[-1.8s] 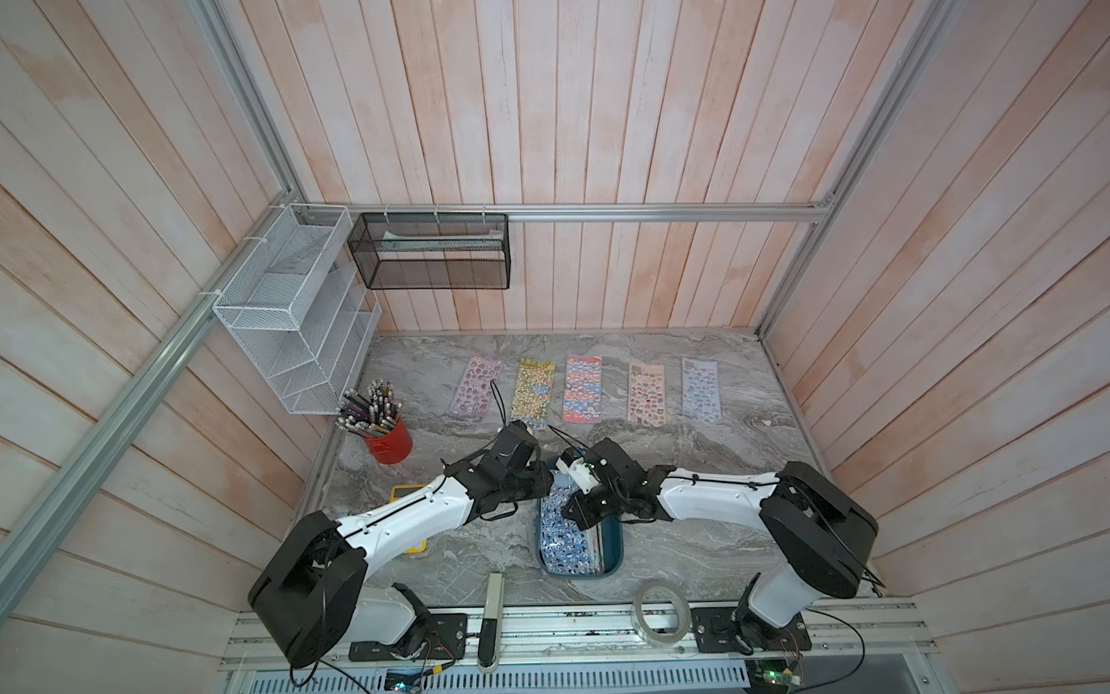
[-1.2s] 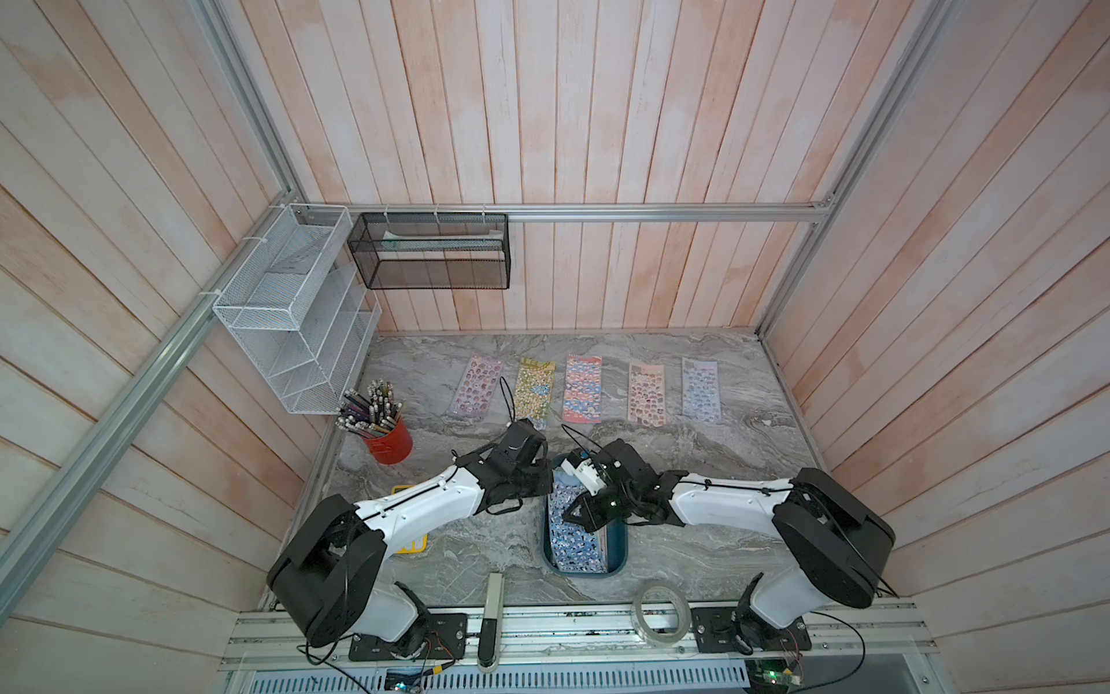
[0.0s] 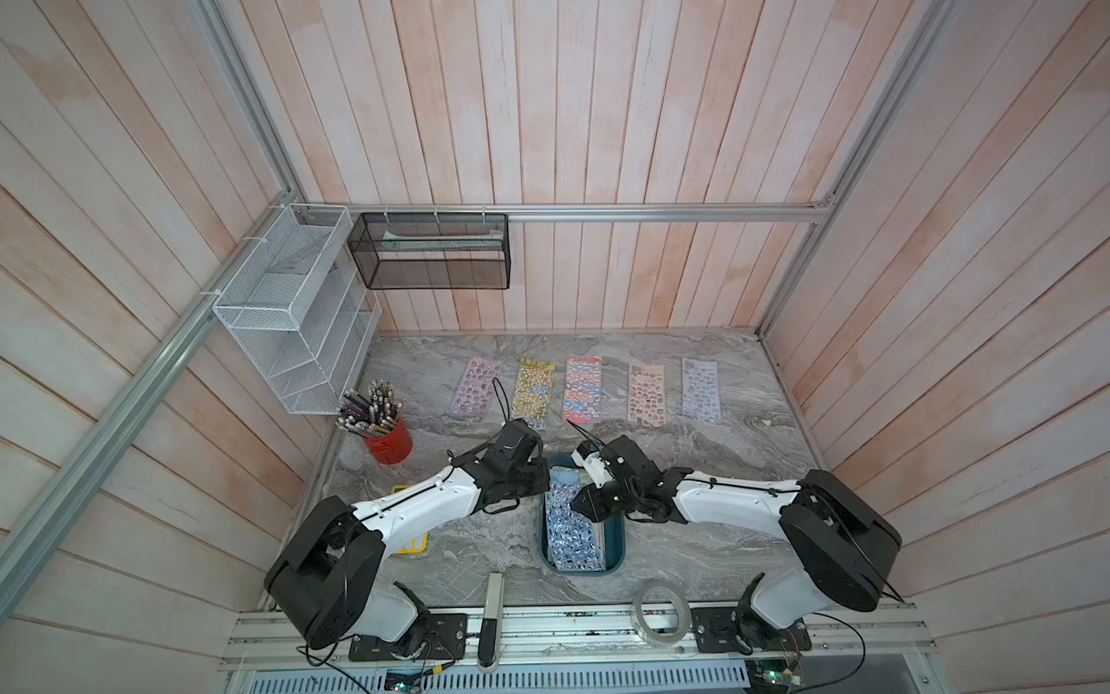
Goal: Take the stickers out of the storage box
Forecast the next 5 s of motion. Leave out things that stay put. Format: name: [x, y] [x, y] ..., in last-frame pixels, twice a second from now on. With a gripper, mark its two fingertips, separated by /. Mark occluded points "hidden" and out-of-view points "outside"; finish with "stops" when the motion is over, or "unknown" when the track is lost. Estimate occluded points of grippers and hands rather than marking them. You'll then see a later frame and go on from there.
robot's left gripper: [545, 480]/[546, 479] [546, 480]/[548, 480] [547, 482]/[549, 481] [535, 471]/[559, 463] [527, 464]/[555, 455] [531, 474]/[551, 468] [533, 476]/[545, 472] [542, 479]/[545, 478] [548, 474]/[551, 473] [541, 480]/[559, 473] [538, 472]/[554, 465]
robot's right gripper: [571, 506]/[576, 504] [581, 504]/[591, 500] [579, 510]/[588, 506] [562, 506]/[569, 502] [565, 505]/[572, 502] [570, 507]/[577, 504] [567, 506]/[575, 503] [577, 494]/[590, 490] [583, 494]/[600, 487] [575, 505]/[587, 501] [568, 503]/[579, 501]

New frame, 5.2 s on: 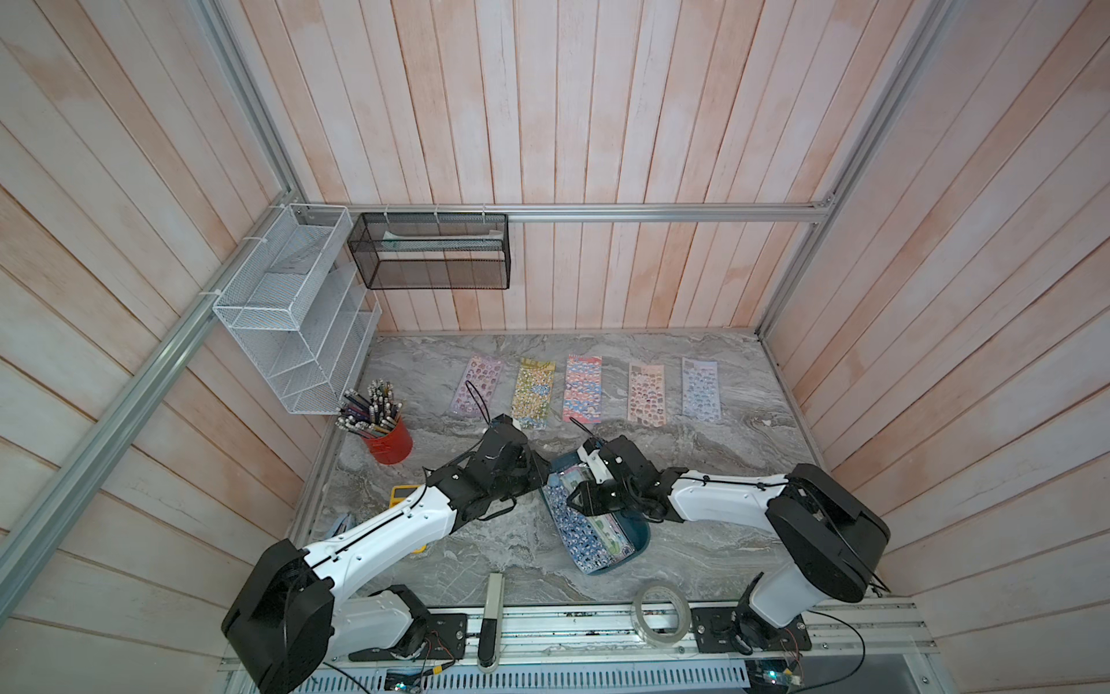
blue sticker sheet: [574, 519] [574, 519] [574, 519] [572, 498] [569, 478] [567, 456] [570, 440] [582, 466] [585, 491] [589, 494] [599, 448]
robot's left gripper: [540, 471]/[551, 467] [535, 478]/[560, 470] [518, 485]/[545, 479] [528, 483]/[540, 480] [543, 469]/[544, 469] [545, 410]/[546, 410] [546, 397]/[547, 397] [554, 419]/[554, 419] [547, 451]/[547, 450] [538, 459]/[556, 446] [548, 440]/[570, 429]
robot's right gripper: [569, 502]/[580, 500] [569, 502]/[581, 500] [570, 502]/[581, 500] [570, 501]/[581, 500] [577, 500]/[589, 498] [590, 449]/[606, 443] [591, 440]/[603, 432] [585, 460]/[592, 455] [590, 476]/[590, 476] [593, 480]/[593, 480] [612, 431]/[612, 431]

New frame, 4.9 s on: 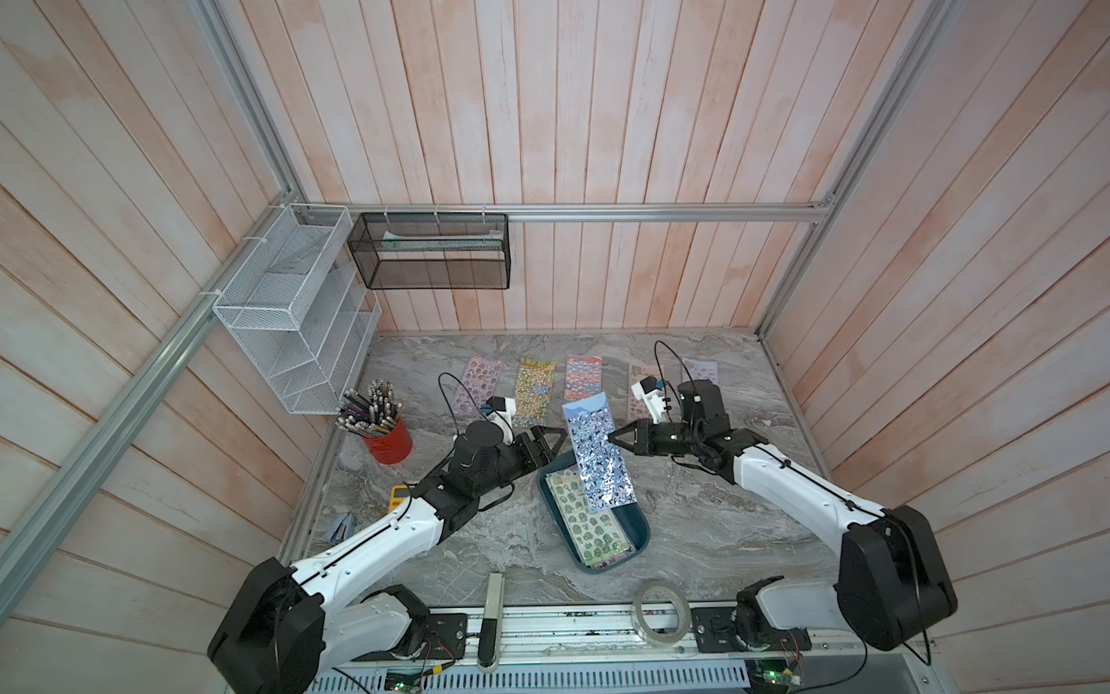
blue sticker sheet: [598, 451] [604, 431] [615, 414] [687, 395] [735, 386] [752, 393] stops
robot's left gripper: [543, 445]/[565, 433] [573, 426]/[594, 418] [597, 410]/[597, 409] [579, 410]/[601, 407] [555, 422]/[576, 417] [556, 424]/[576, 418] [559, 421]/[579, 415] [560, 429]/[580, 421] [560, 429]/[580, 422] [537, 424]/[560, 416] [519, 478]/[543, 467]
robot's right gripper: [610, 438]/[610, 438] [619, 410]/[619, 410] [627, 404]/[627, 404] [699, 382]/[699, 382] [742, 359]/[743, 359] [759, 378]/[760, 378] [767, 398]/[768, 398] [762, 393]/[771, 394] [765, 386]/[780, 387] [751, 342]/[770, 344] [682, 366]/[701, 366]

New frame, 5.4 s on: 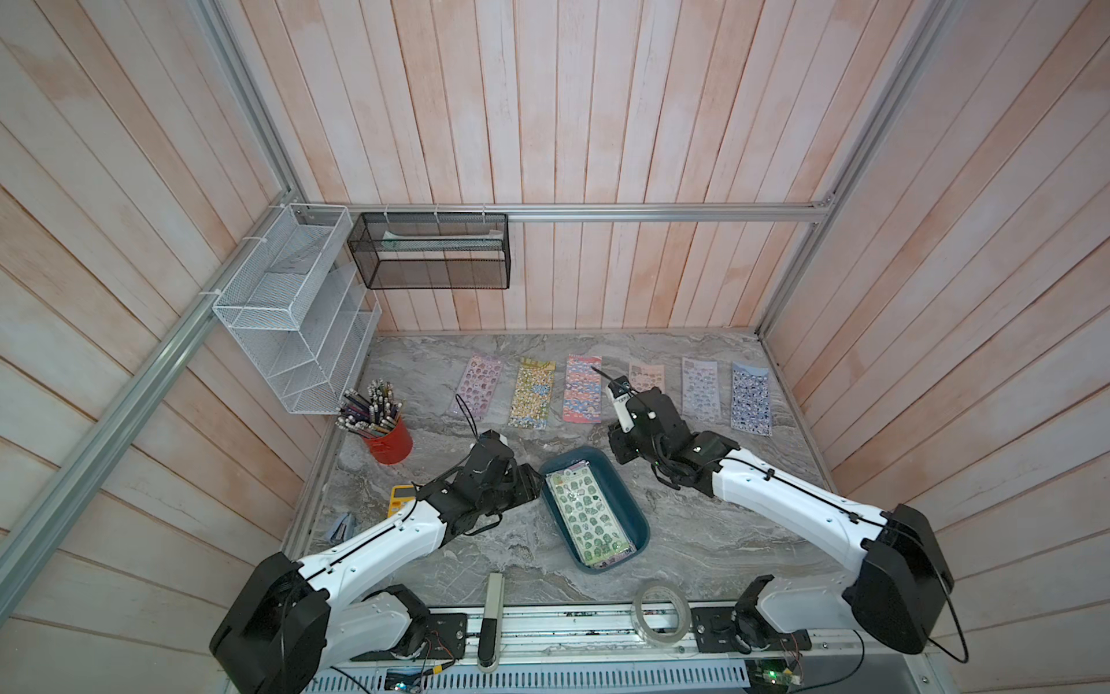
robot's left gripper: [519, 489]/[542, 480] [534, 491]/[557, 482] [551, 484]/[561, 480] [558, 470]/[574, 466] [565, 464]/[587, 461] [569, 482]/[585, 479] [566, 482]/[588, 478] [561, 474]/[578, 471] [558, 477]/[565, 476] stops
robot's right gripper: [611, 426]/[620, 422] [605, 474]/[605, 474] [600, 495]/[600, 495] [606, 477]/[607, 477] [608, 483]/[608, 483] [585, 490]/[586, 490] [581, 499]/[581, 498] stops

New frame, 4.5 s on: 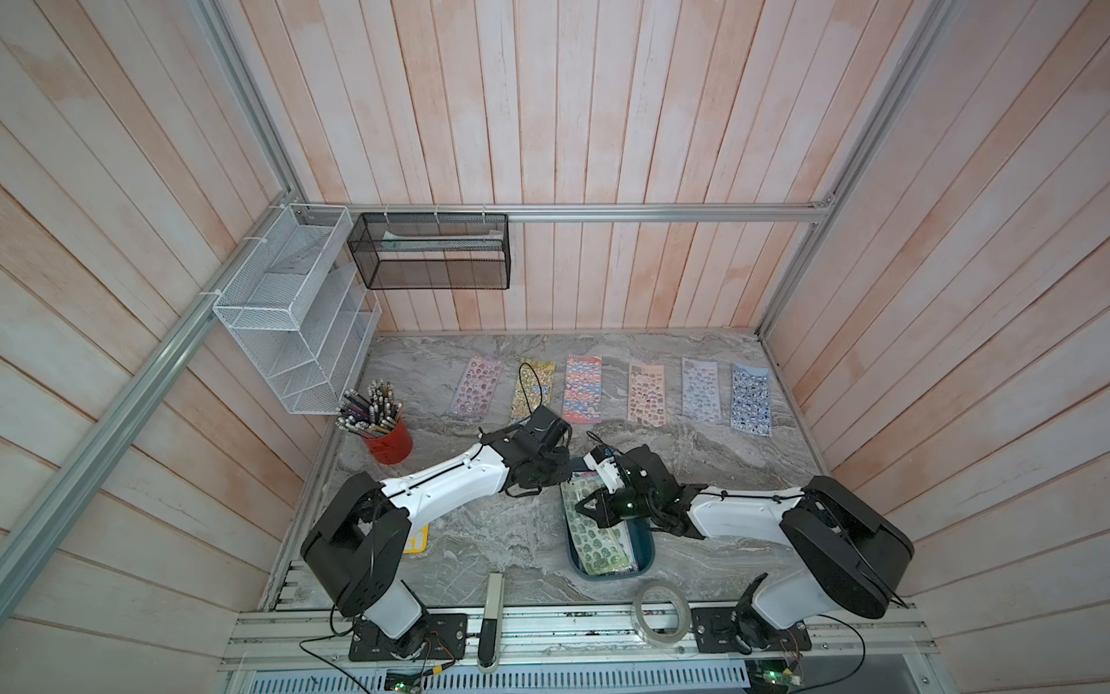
green sticker sheet: [598, 522] [599, 518] [586, 474] [589, 420] [593, 404] [590, 404] [591, 401] [597, 406] [604, 409] [608, 399] [652, 418]
robot's left gripper: [561, 473]/[561, 473] [563, 473]/[563, 473] [585, 424]/[586, 424] [594, 372]/[594, 372] [599, 362]/[600, 362] [601, 357]/[601, 358] [562, 366]/[589, 368] [590, 402]/[592, 403] [600, 405]/[601, 405] [578, 395]/[598, 392] [533, 408]/[561, 403]
robot's right gripper: [577, 508]/[577, 508] [582, 506]/[582, 506] [607, 443]/[619, 436] [610, 426]/[626, 413] [612, 419]/[623, 401] [602, 416]/[605, 407] [605, 414]/[605, 414] [604, 418]/[604, 418] [606, 412]/[609, 403] [613, 396]/[613, 396] [657, 420]/[658, 420]

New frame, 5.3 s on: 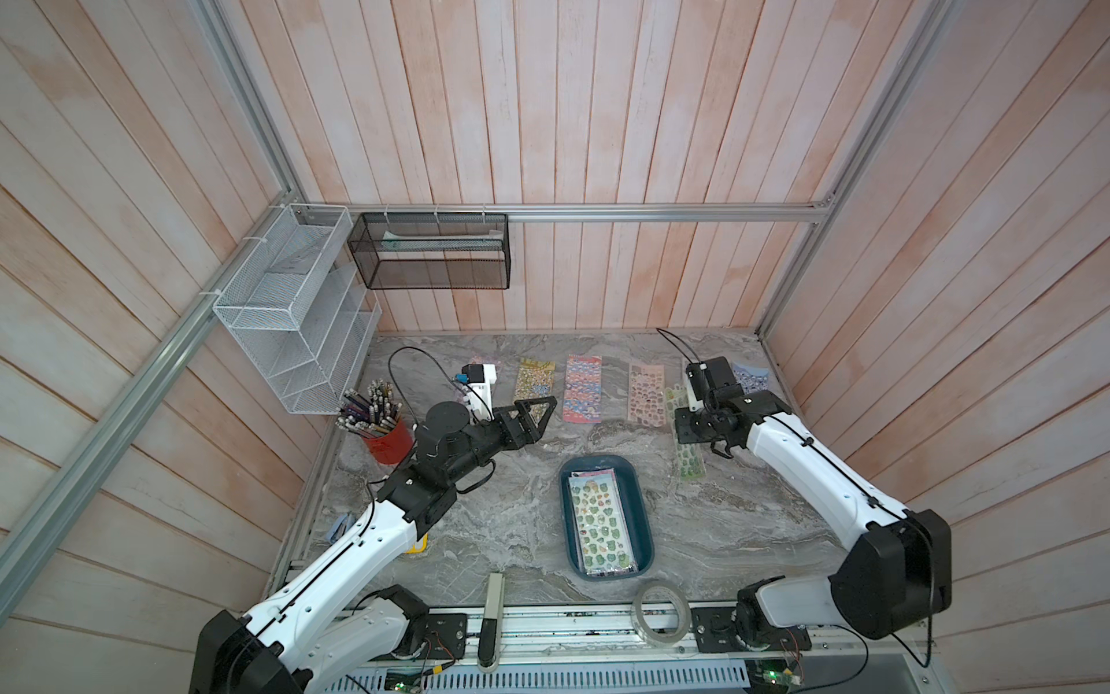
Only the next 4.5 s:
green sticker sheet: [685, 434] [710, 452] [736, 470] [759, 484] [767, 485] stops
robot's left gripper: [526, 407]/[554, 401] [530, 417]/[557, 412] [542, 422]/[568, 417] [546, 424]/[571, 419] [547, 425]/[571, 419] [532, 437]/[559, 430] [532, 476]/[565, 473] [552, 480]/[578, 479] [562, 487]/[571, 486] [564, 487]/[566, 486]
robot's right gripper: [690, 427]/[690, 427] [733, 448]/[734, 448] [760, 473]/[761, 473] [767, 481]/[778, 480] [777, 473]/[804, 471] [730, 405]/[755, 406] [668, 404]/[684, 401] [636, 453]/[636, 453] [618, 479]/[618, 479] [620, 493]/[620, 493]

